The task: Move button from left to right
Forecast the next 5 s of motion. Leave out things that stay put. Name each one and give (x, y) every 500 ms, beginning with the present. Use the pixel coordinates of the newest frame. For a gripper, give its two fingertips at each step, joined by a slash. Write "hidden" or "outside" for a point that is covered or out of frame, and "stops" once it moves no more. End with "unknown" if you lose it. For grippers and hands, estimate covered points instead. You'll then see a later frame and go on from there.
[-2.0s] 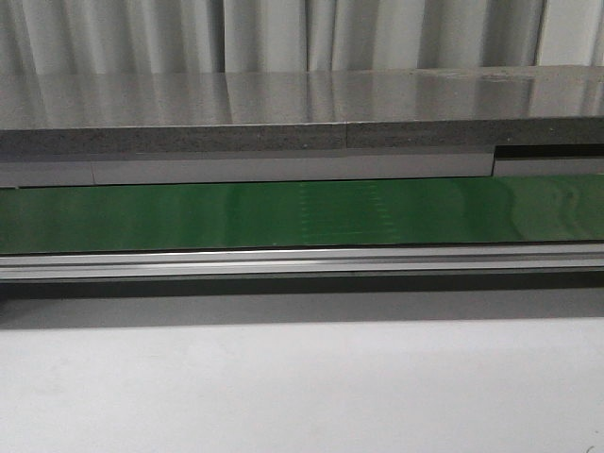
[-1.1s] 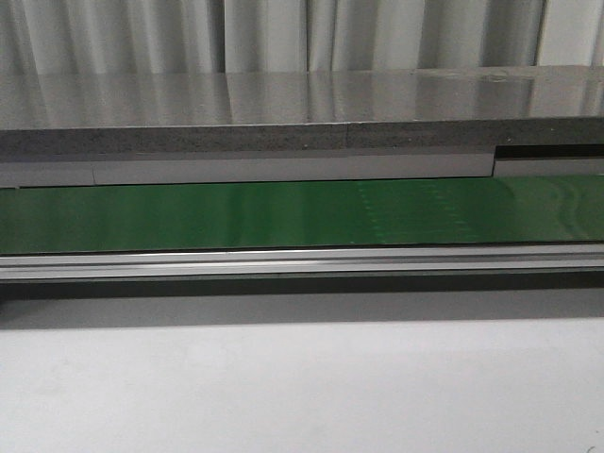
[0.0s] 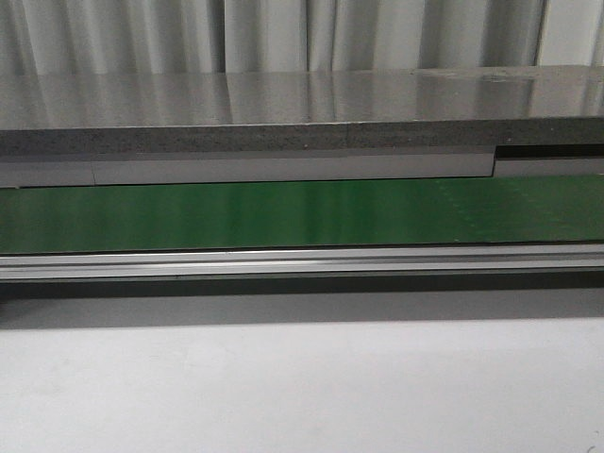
yellow-capped black push button: hidden hidden hidden hidden (12, 199) (41, 202) (81, 202) (124, 201) (171, 199) (217, 198) (261, 197)

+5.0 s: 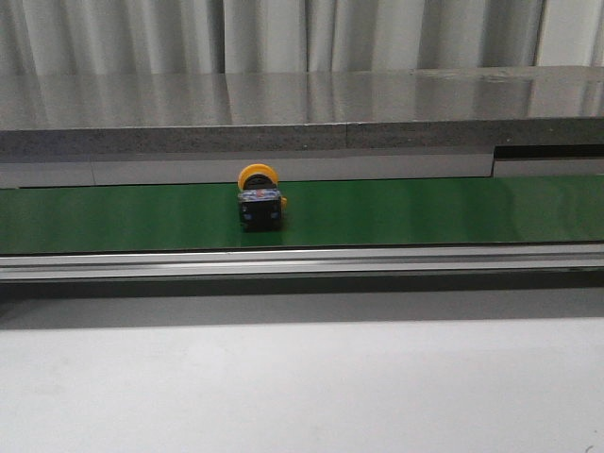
yellow-capped black push button: (261, 197) (303, 196) (345, 195) (389, 195) (432, 193) (478, 193) (524, 193) (535, 191) (543, 169) hidden hidden
robot's right gripper: outside outside outside outside outside (602, 79)/outside (533, 146)/(593, 146) (532, 196)/(577, 193) (536, 188)/(573, 185) outside outside

